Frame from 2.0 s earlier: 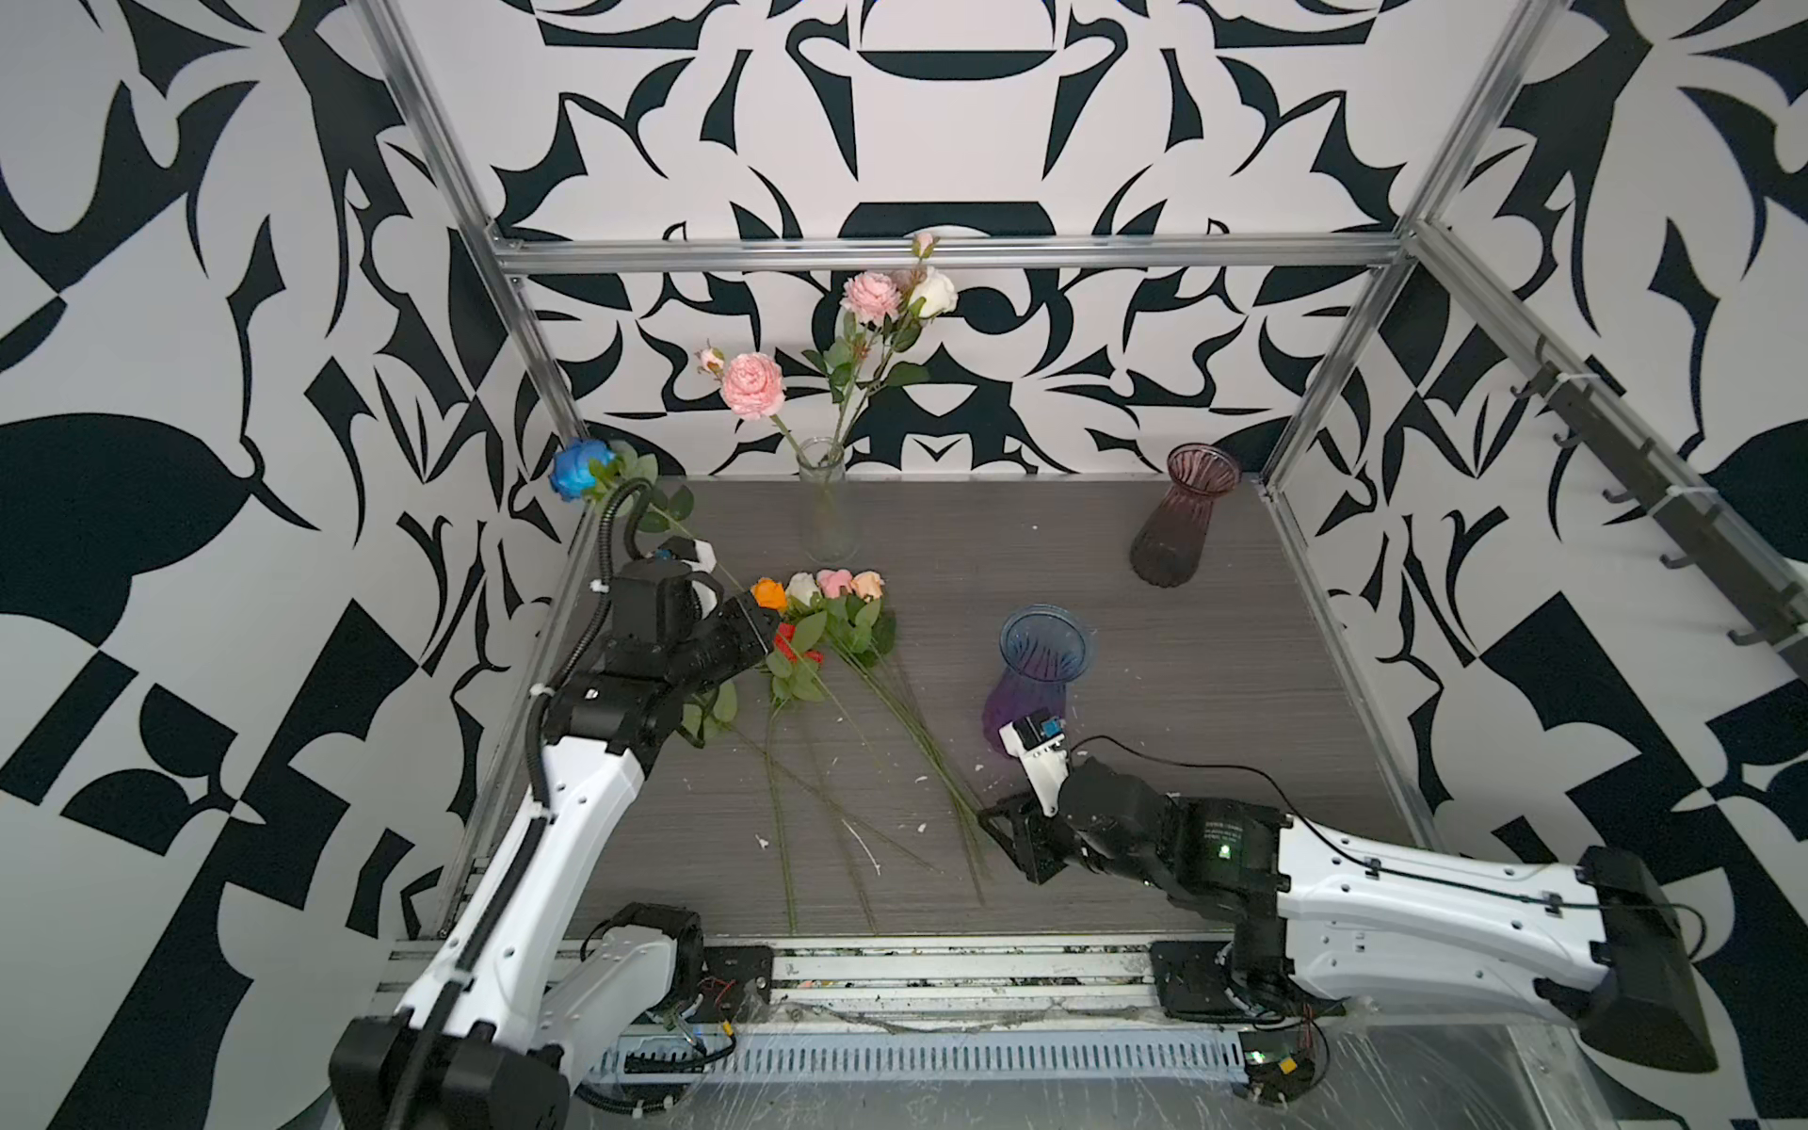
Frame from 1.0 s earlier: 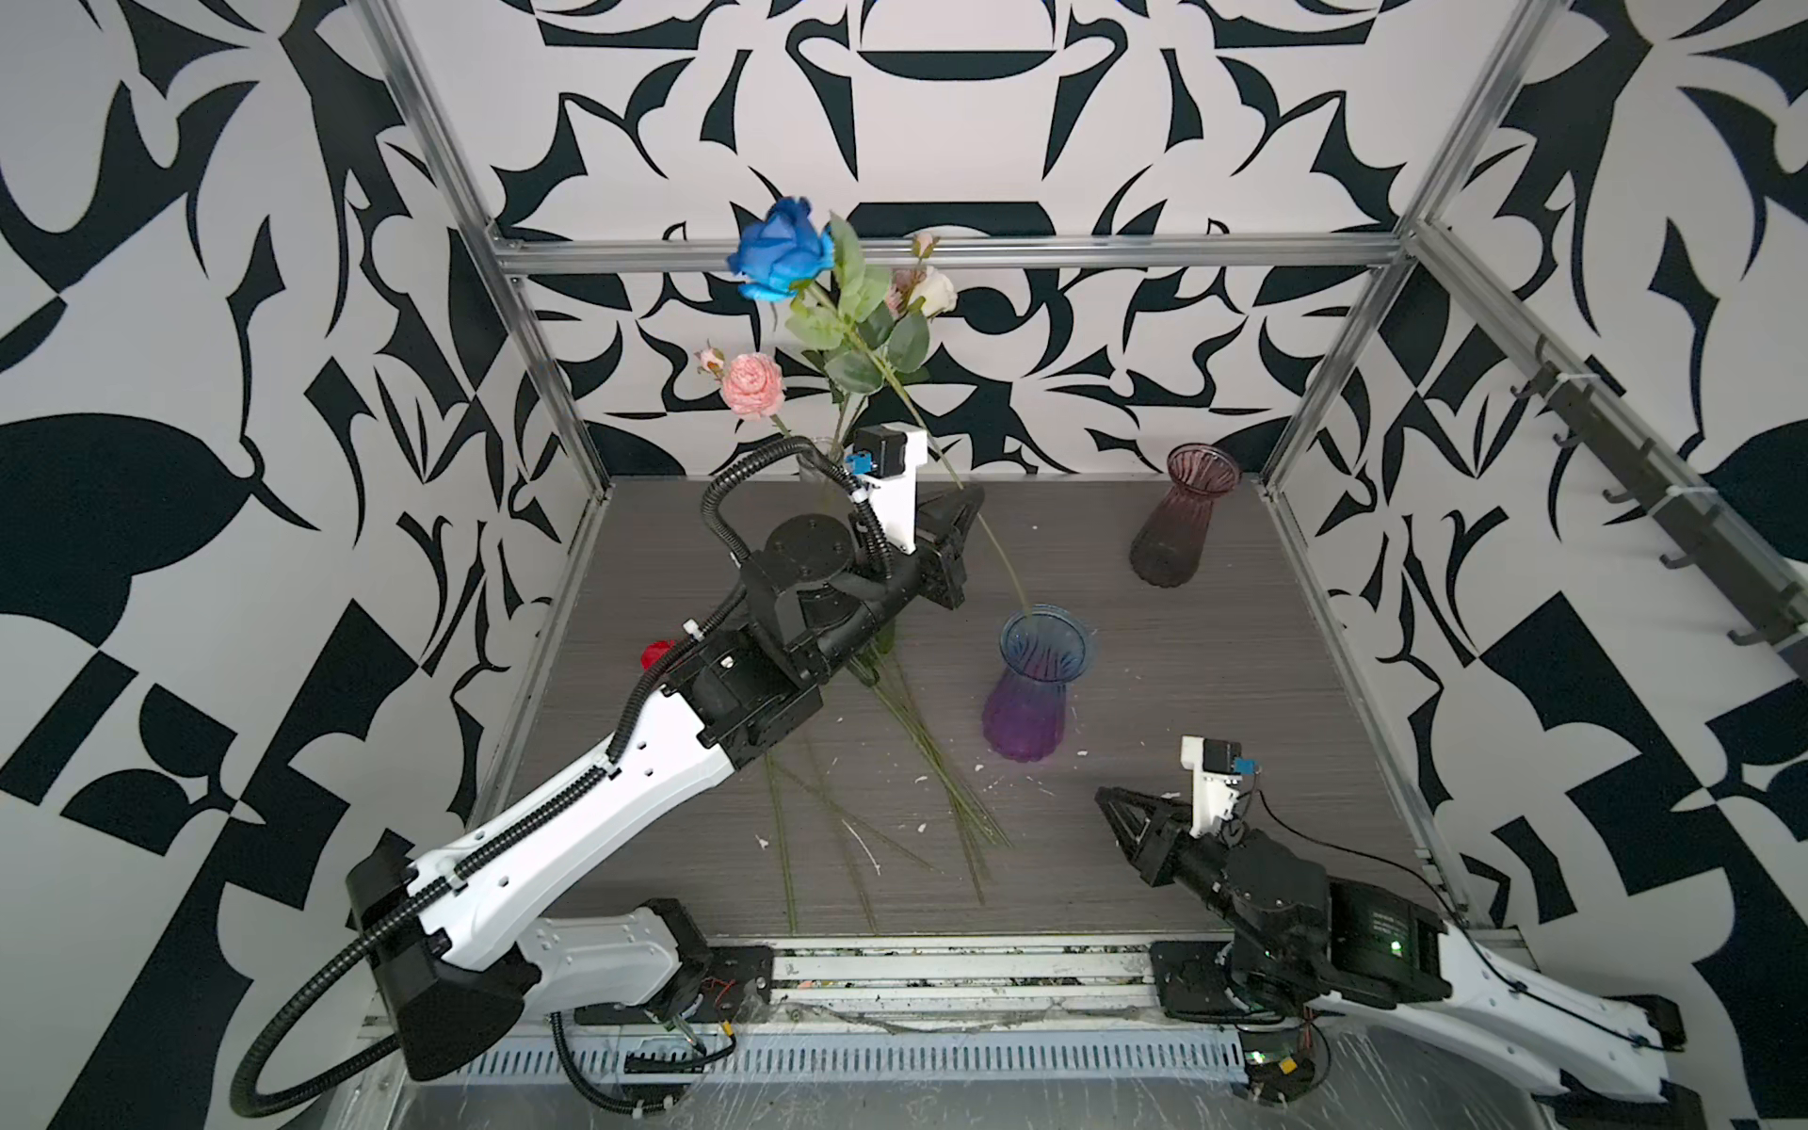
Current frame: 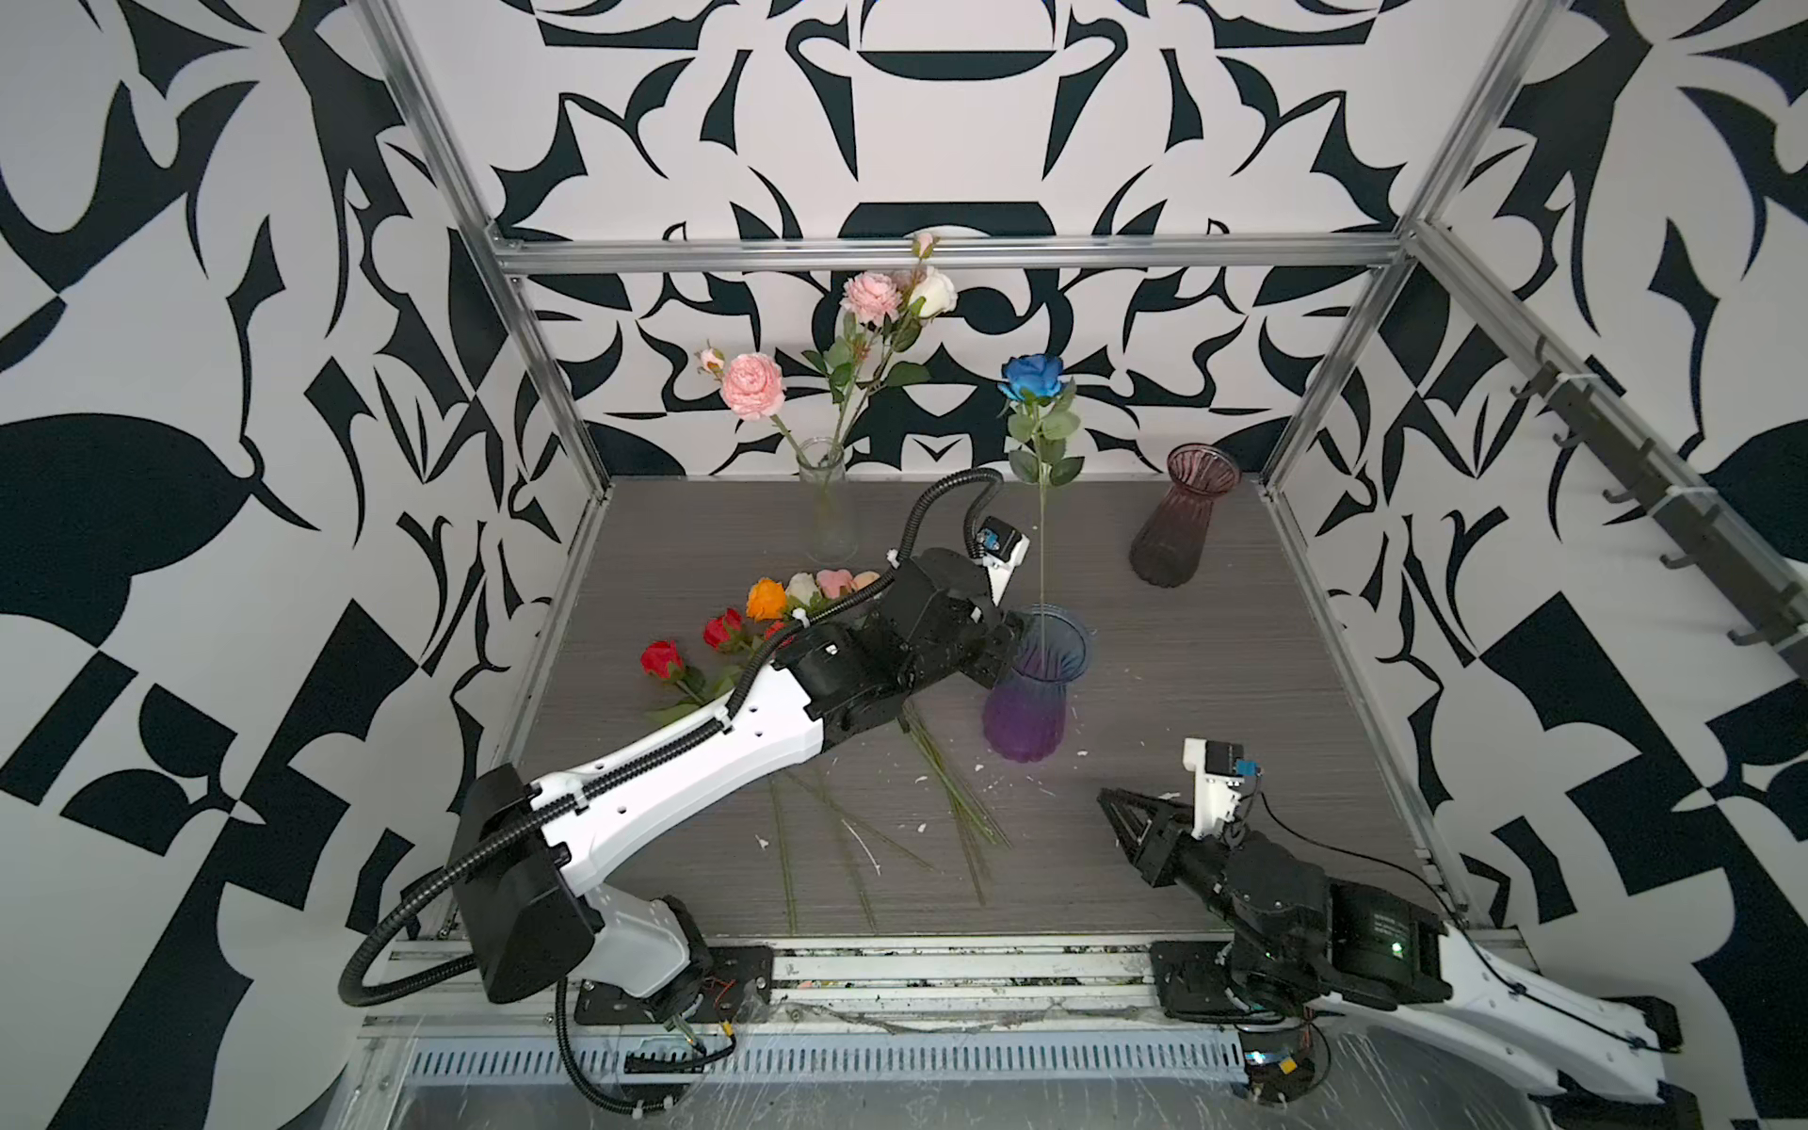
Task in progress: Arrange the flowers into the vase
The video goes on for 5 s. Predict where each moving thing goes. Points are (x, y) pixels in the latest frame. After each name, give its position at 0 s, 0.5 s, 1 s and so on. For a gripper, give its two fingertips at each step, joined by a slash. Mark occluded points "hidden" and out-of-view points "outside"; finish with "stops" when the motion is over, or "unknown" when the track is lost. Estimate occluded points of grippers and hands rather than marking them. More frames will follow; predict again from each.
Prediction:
red rose with light leaves: (788, 734) (788, 734) (788, 734) (788, 734) (788, 734) (786, 734) (777, 734) (749, 709) (723, 596) (836, 525) (974, 504)
robot's left gripper: (996, 601)/(1033, 622) (897, 689)/(933, 707) (774, 717)/(810, 705) (781, 734)/(811, 718) (795, 738)/(815, 725) (807, 728)/(813, 722) (806, 723)/(808, 721) (786, 709)/(788, 707) (784, 623)/(787, 623) (909, 584)/(911, 585) (1045, 557)/(1047, 562)

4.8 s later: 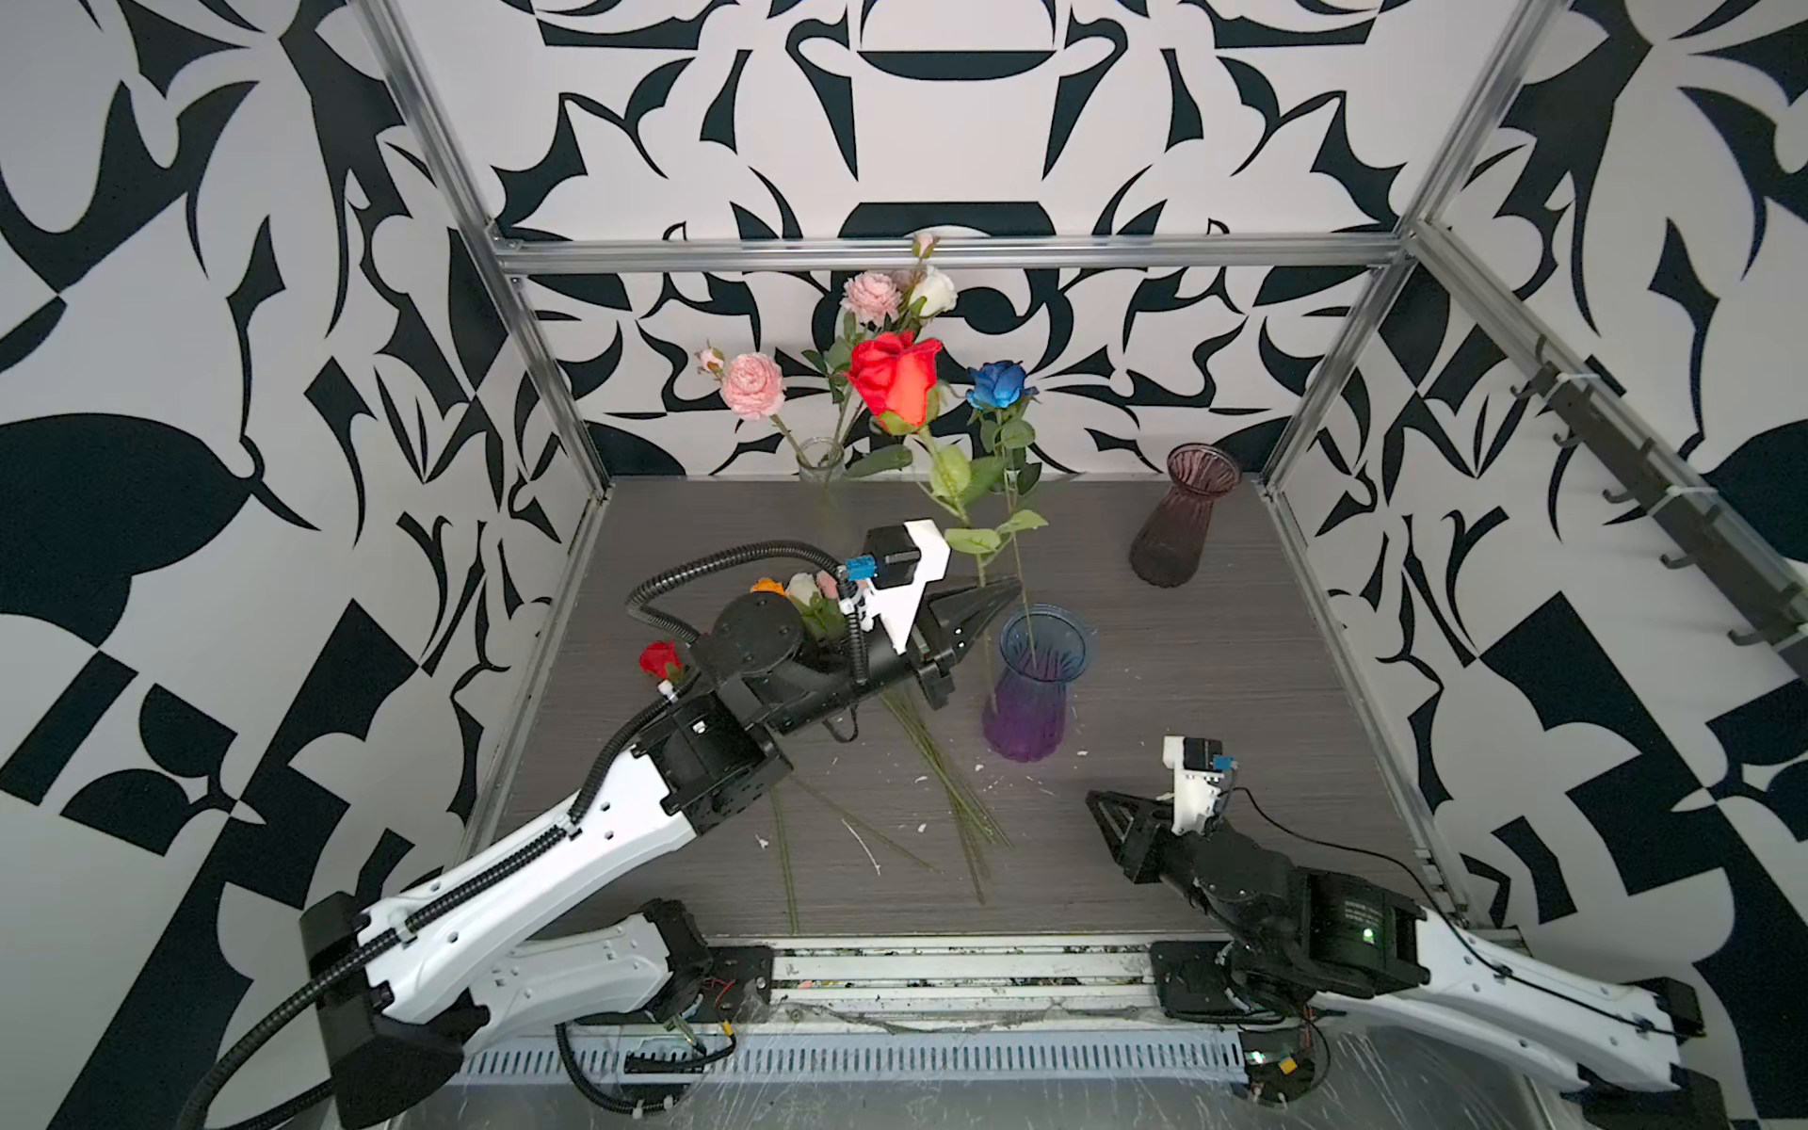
red rose with light leaves: (952, 506) (1018, 501) (1085, 497) (1112, 539) stops
robot's left gripper: (1017, 579)/(1019, 583) (1071, 547)/(1074, 551) (1092, 560)/(1094, 564) (1062, 560)/(1083, 585) (1042, 565)/(1065, 590) (947, 589)/(975, 610) (794, 631)/(825, 631) (779, 694)/(809, 691) (765, 713)/(794, 707) (762, 724)/(786, 716) (769, 729)/(790, 721)

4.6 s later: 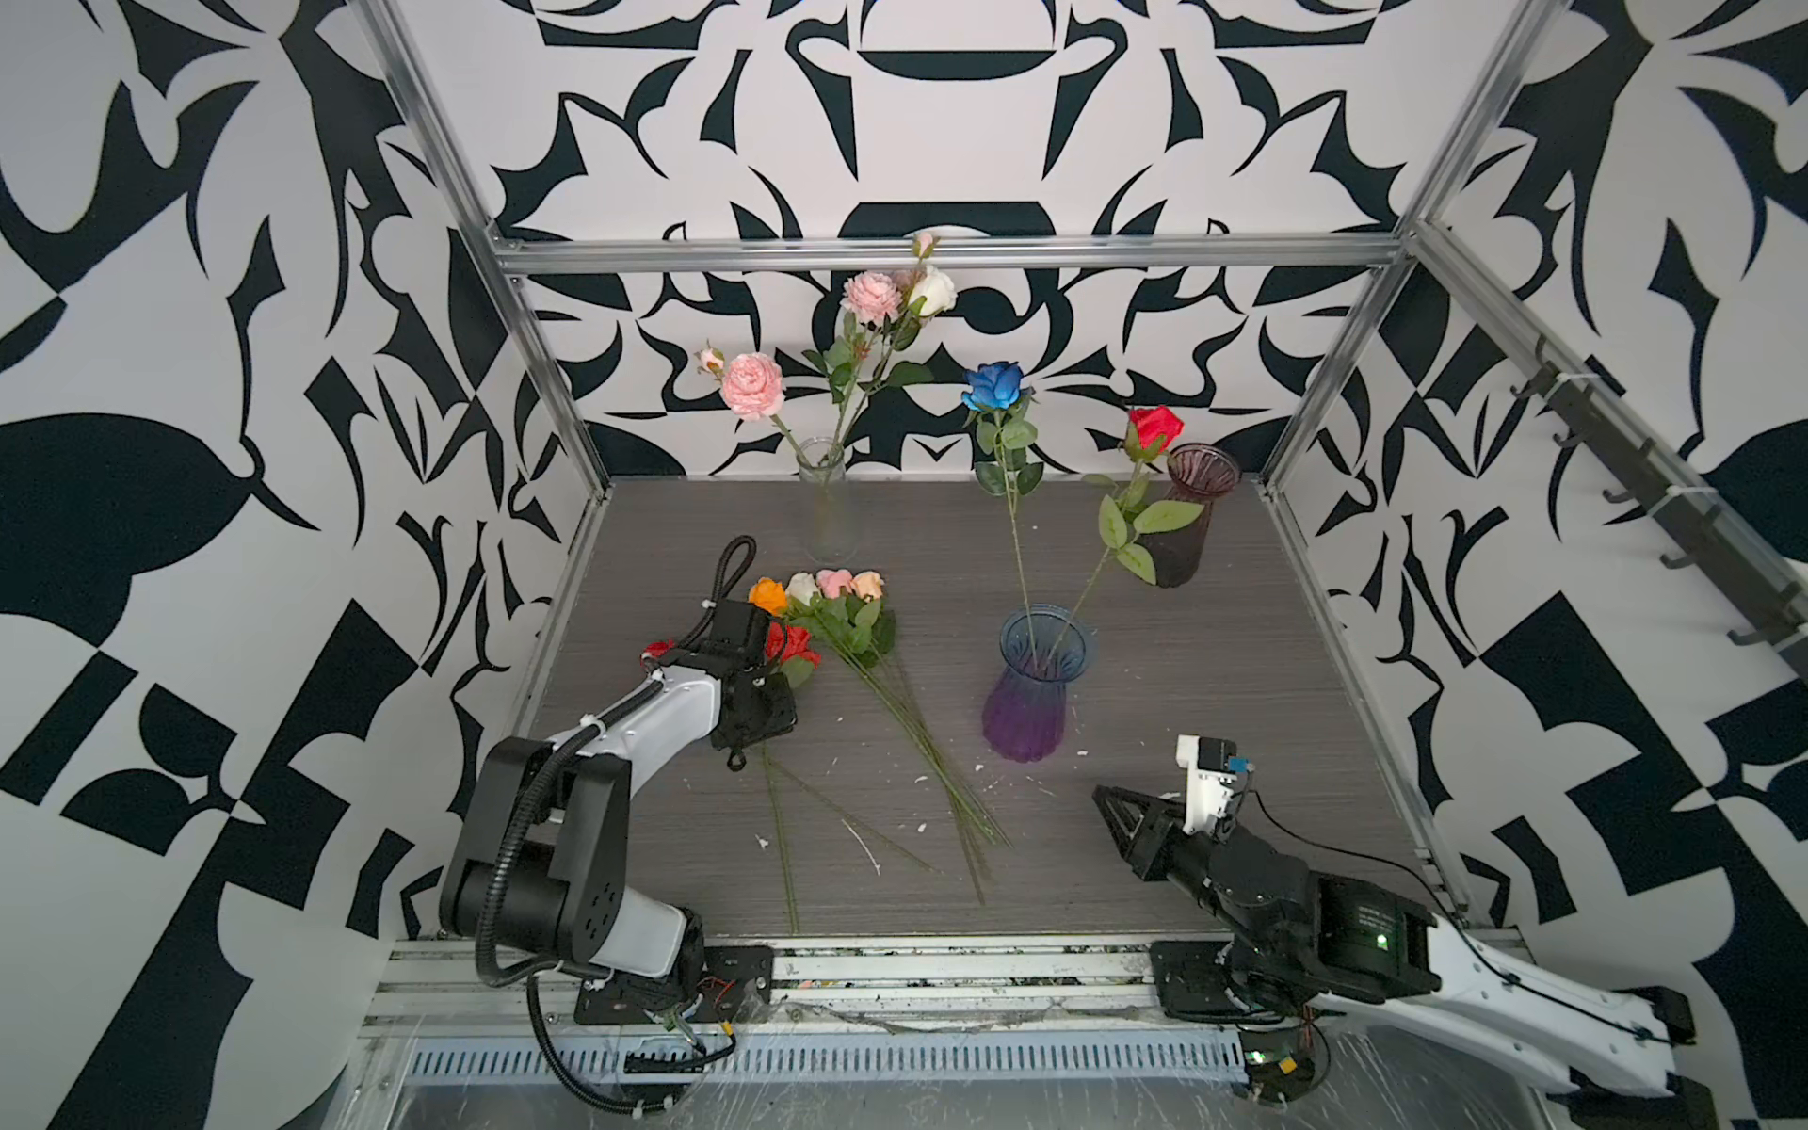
orange-red open rose: (783, 749) (787, 749) (792, 749) (801, 744) (803, 723) (792, 661) (759, 551) (971, 552) (1083, 575) stops
robot's left gripper: (762, 727)/(786, 719) (773, 726)/(792, 720) (780, 726)/(795, 721) (788, 723)/(795, 720) (793, 717)/(795, 717) (773, 647)/(775, 646) (753, 544)/(755, 544) (995, 506)/(997, 508) (1079, 544)/(1081, 546) (1070, 533)/(1072, 535) (1036, 562)/(1038, 564)

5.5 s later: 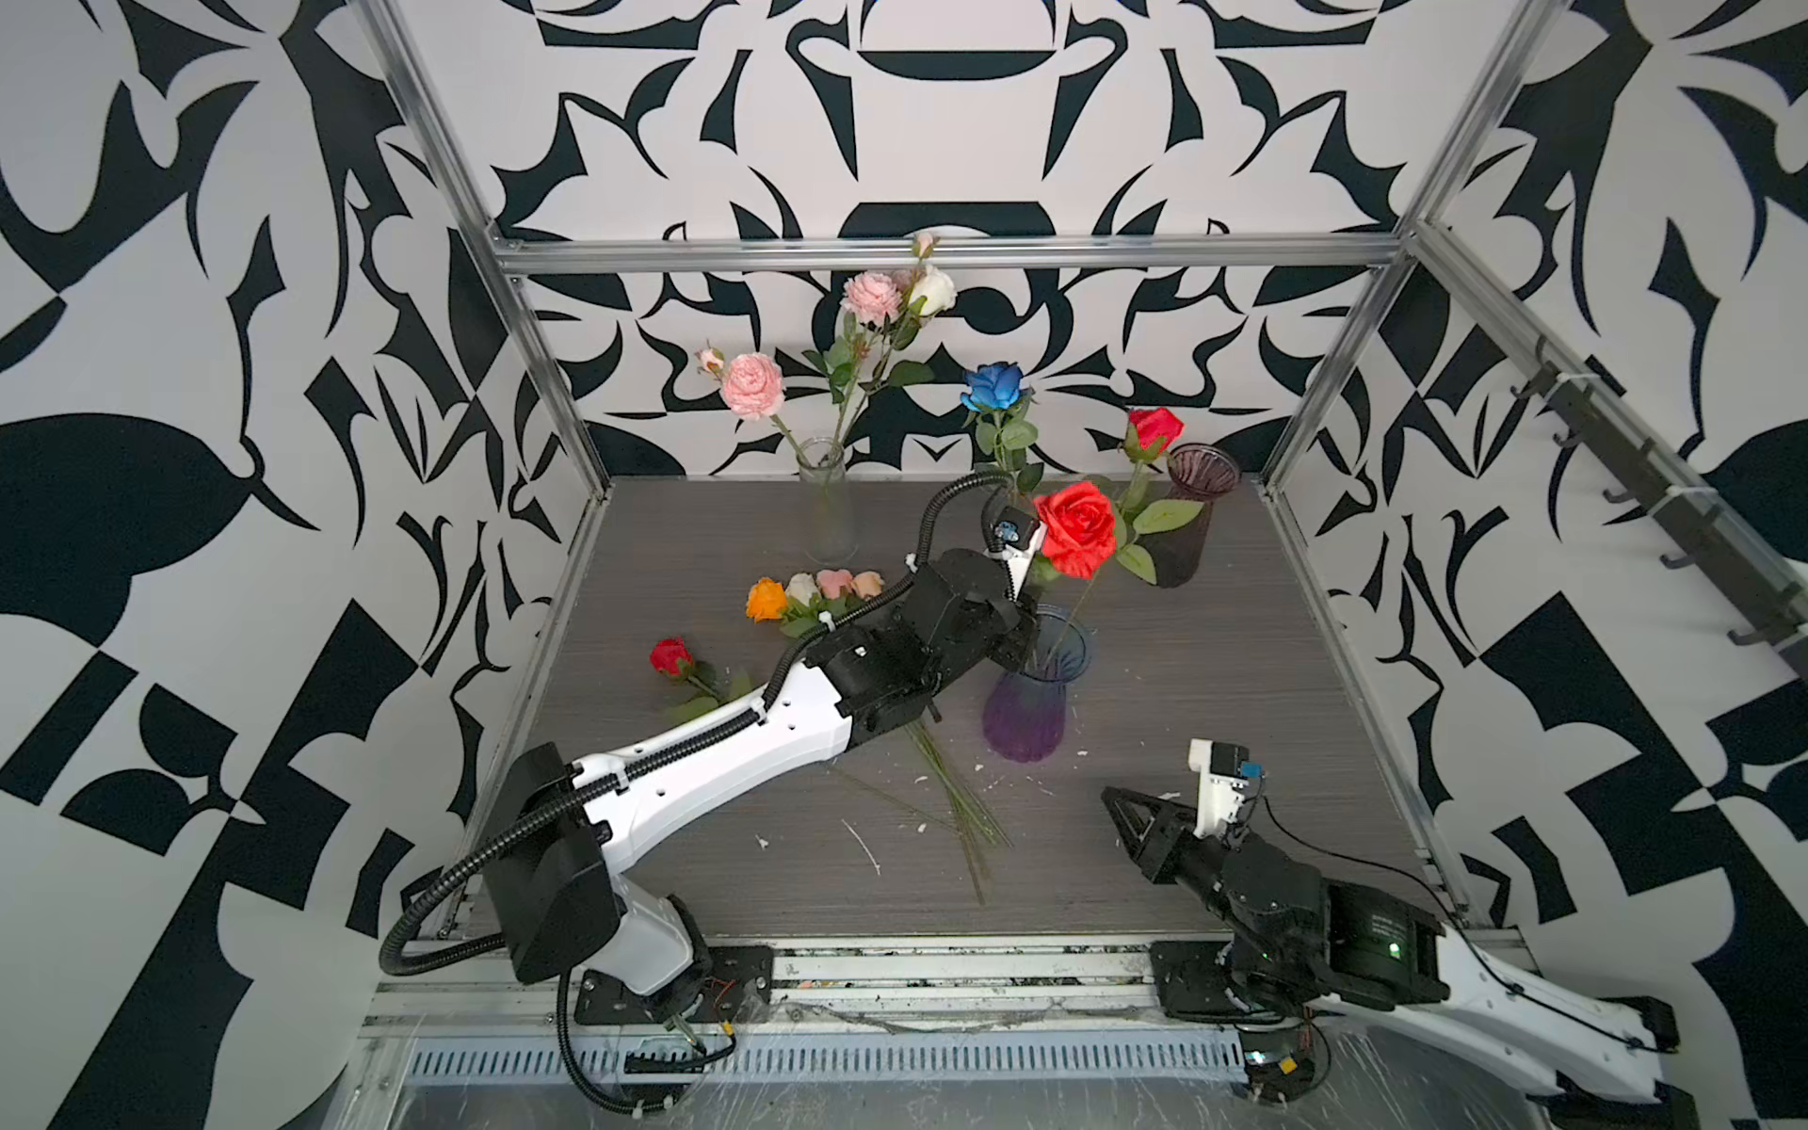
red rose with light leaves: (1110, 545) (1107, 542) (1110, 545) (1110, 545) (1110, 545) (1088, 535) (1070, 527) (1088, 533) (1091, 538) (1136, 563) (1126, 553)
orange-red open rose: (1059, 579) (1076, 590) (1076, 590) (1076, 590) (1078, 593) (1059, 582) (1040, 568) (1050, 570) (1049, 569) (1058, 573) (1024, 571)
robot's left gripper: (1027, 584)/(1043, 593) (1025, 585)/(1050, 599) (1045, 584)/(1074, 609) (1019, 544)/(1036, 565) (1116, 591)/(1126, 619) (1091, 549)/(1123, 582) (1048, 539)/(1084, 571) (1076, 541)/(1111, 573) (1080, 564)/(1112, 594) (1123, 601)/(1146, 636) (1032, 627)/(1061, 665)

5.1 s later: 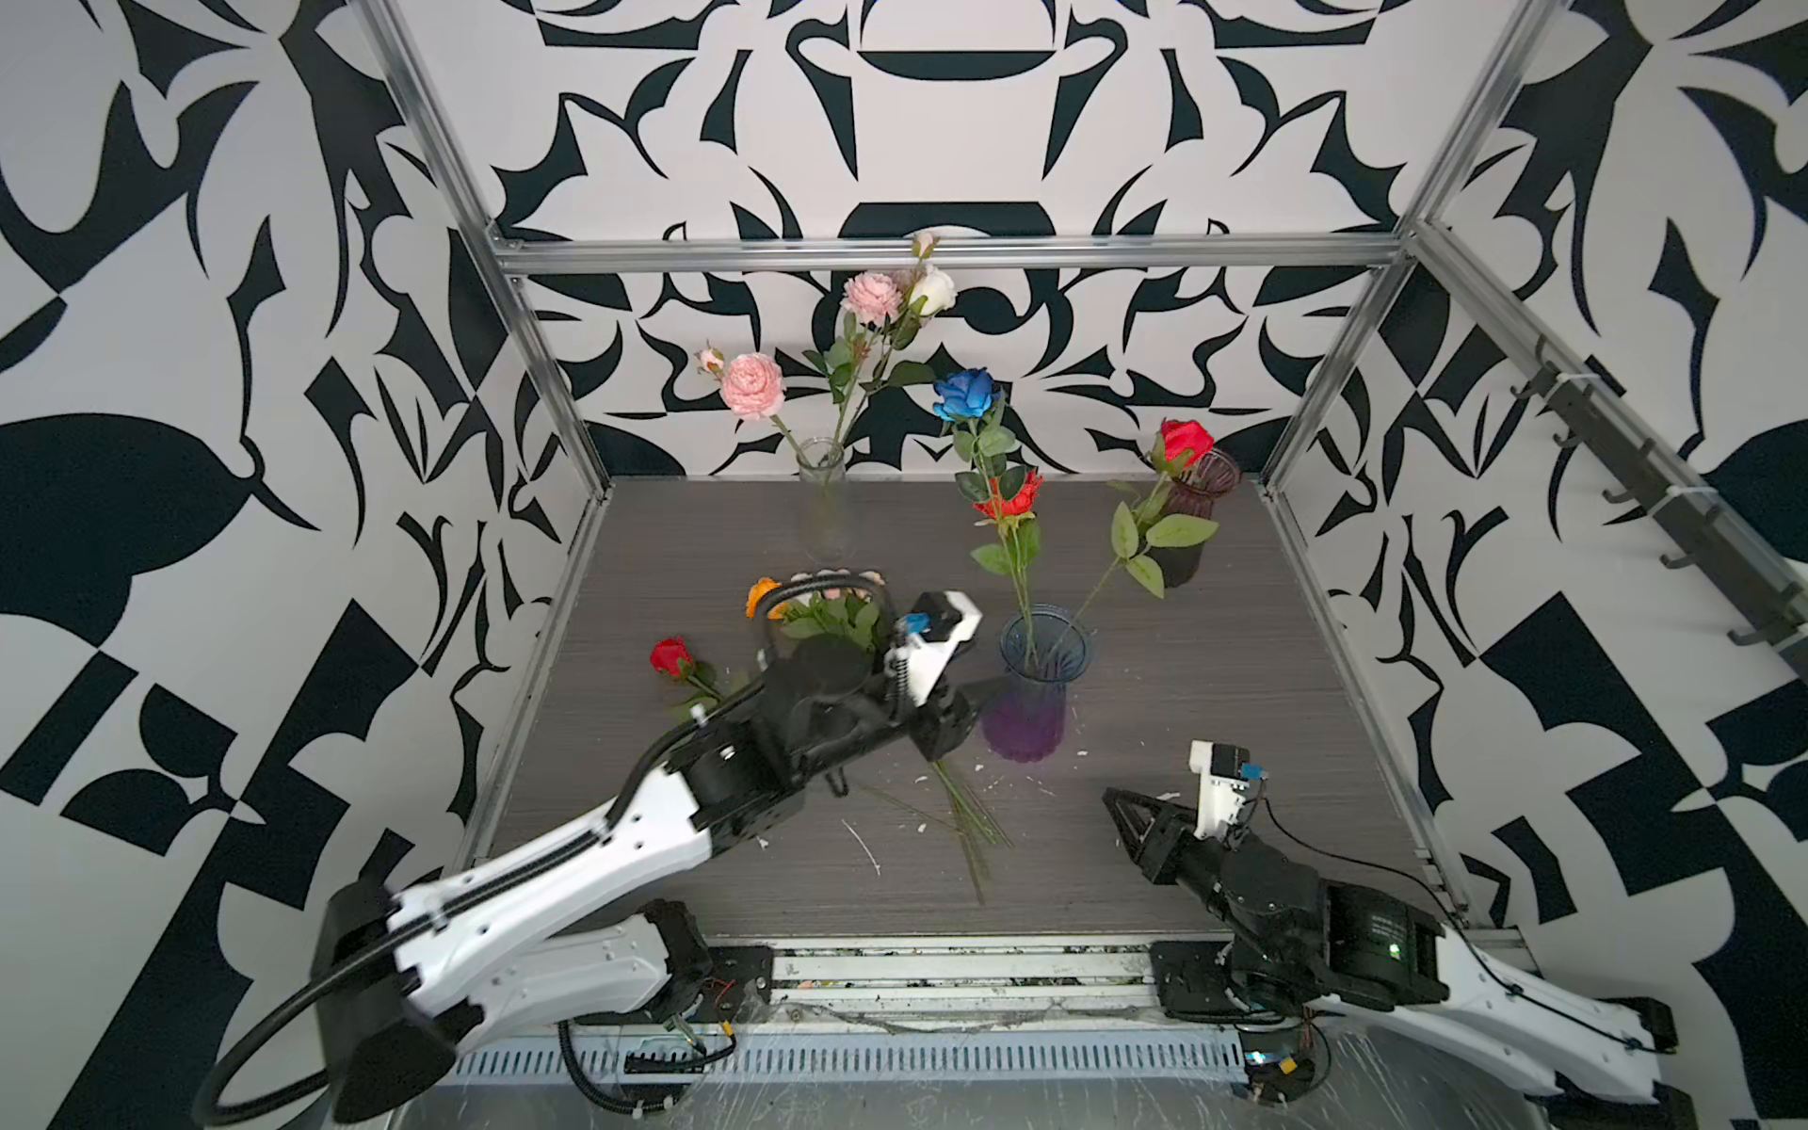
red rose with dark leaves: (777, 732) (777, 732) (777, 732) (777, 732) (777, 732) (777, 732) (777, 734) (775, 743) (774, 751) (760, 760) (706, 619)
robot's left gripper: (980, 641)/(1013, 679) (862, 717)/(903, 730) (797, 754)/(835, 739) (760, 771)/(784, 749) (766, 777)/(792, 755) (770, 767)/(794, 745) (774, 762)/(799, 740) (774, 767)/(792, 750) (773, 770)/(782, 760) (764, 767)/(765, 765) (754, 645)/(755, 643)
robot's right gripper: (1103, 796)/(1118, 798) (1082, 800)/(1103, 801) (1025, 792)/(1051, 787) (964, 816)/(990, 805) stops

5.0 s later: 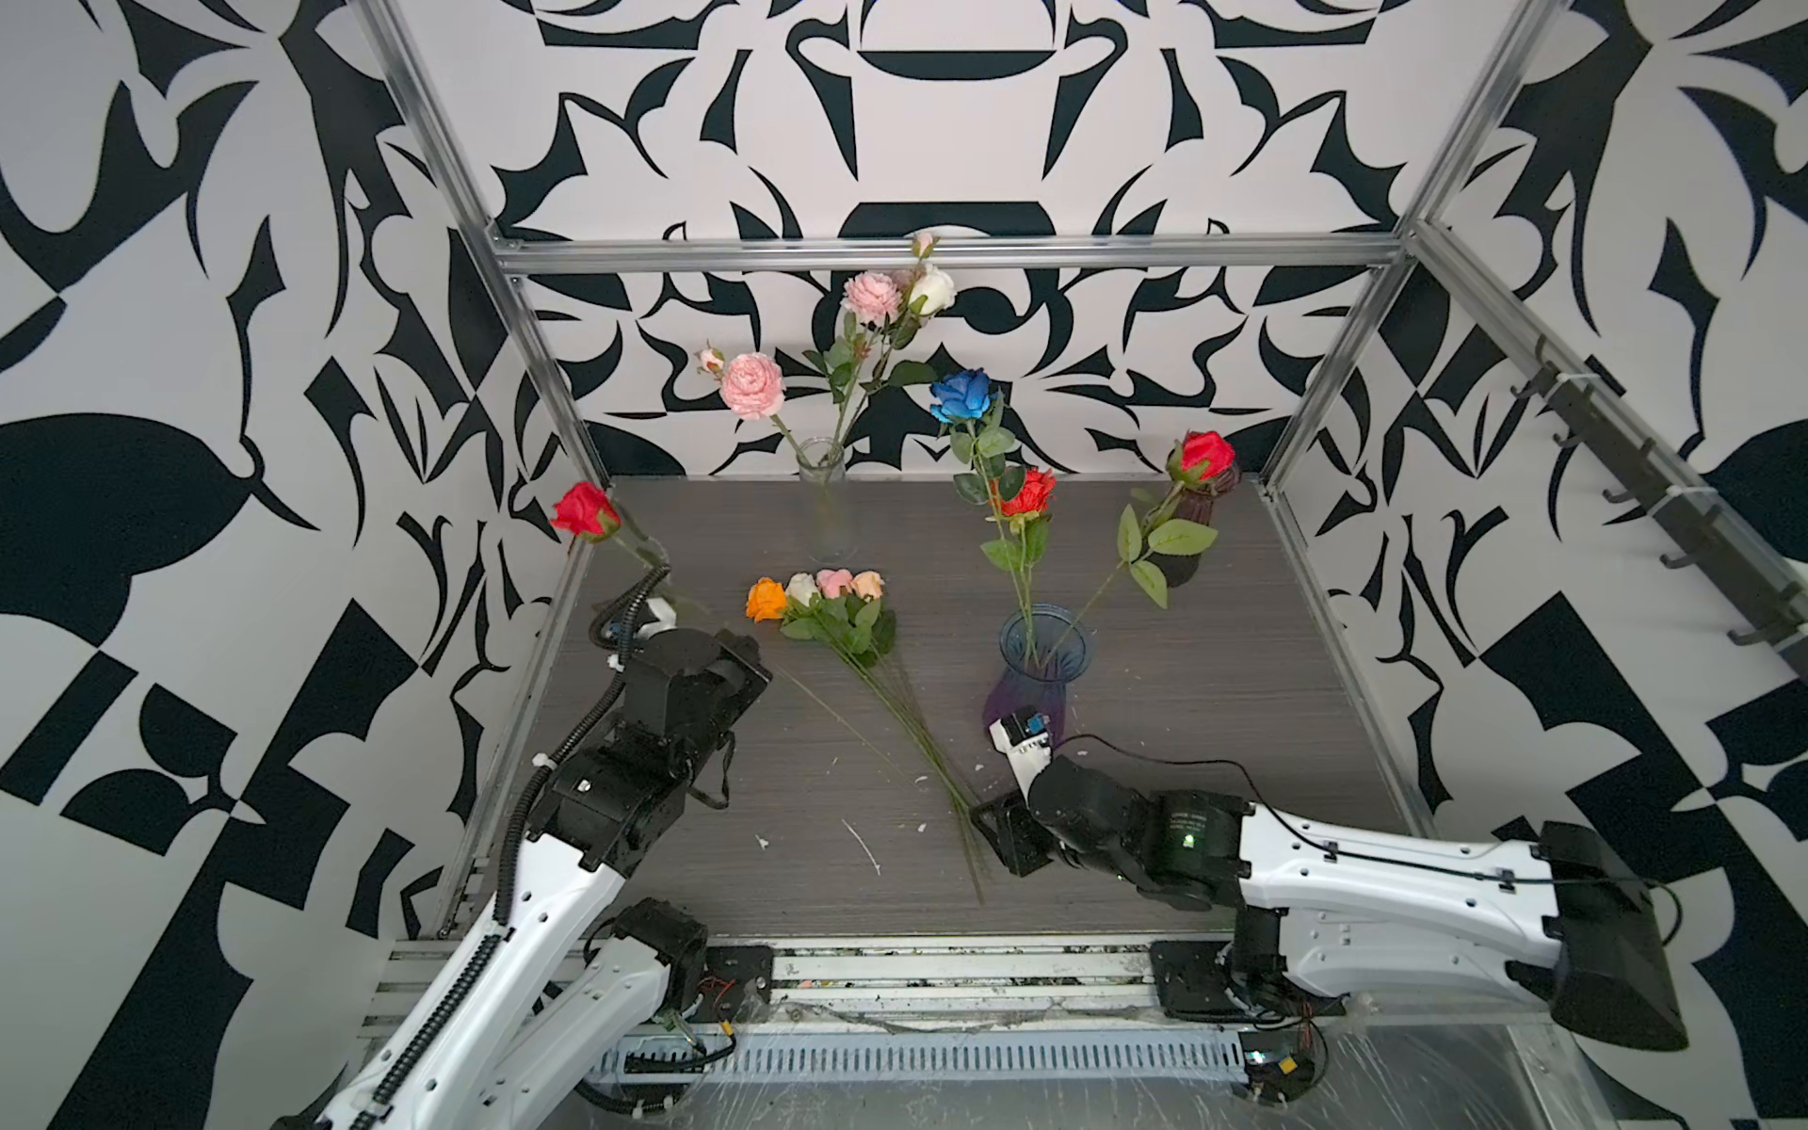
red rose with dark leaves: (706, 619) (807, 440) (968, 414) (1076, 447) (1068, 498) (1065, 515) stops
robot's left gripper: (754, 645)/(755, 643) (867, 481)/(869, 480) (997, 465)/(999, 466) (1065, 522)/(1067, 523) (1051, 573)/(1053, 574) (1050, 591)/(1051, 592) (1042, 591)/(1073, 607) (974, 610)/(1010, 628) (932, 728)/(992, 756) (911, 711)/(972, 742) (848, 725)/(903, 753)
robot's right gripper: (972, 815)/(996, 804) (1053, 796)/(1073, 795) (1077, 794)/(1095, 797) (1078, 793)/(1096, 796) (1079, 792)/(1097, 794) (1078, 793)/(1096, 796) (1078, 793)/(1096, 796) (1079, 790)/(1099, 794) (1085, 762)/(1117, 756) (1037, 780)/(1094, 743) (1021, 736)/(1090, 698)

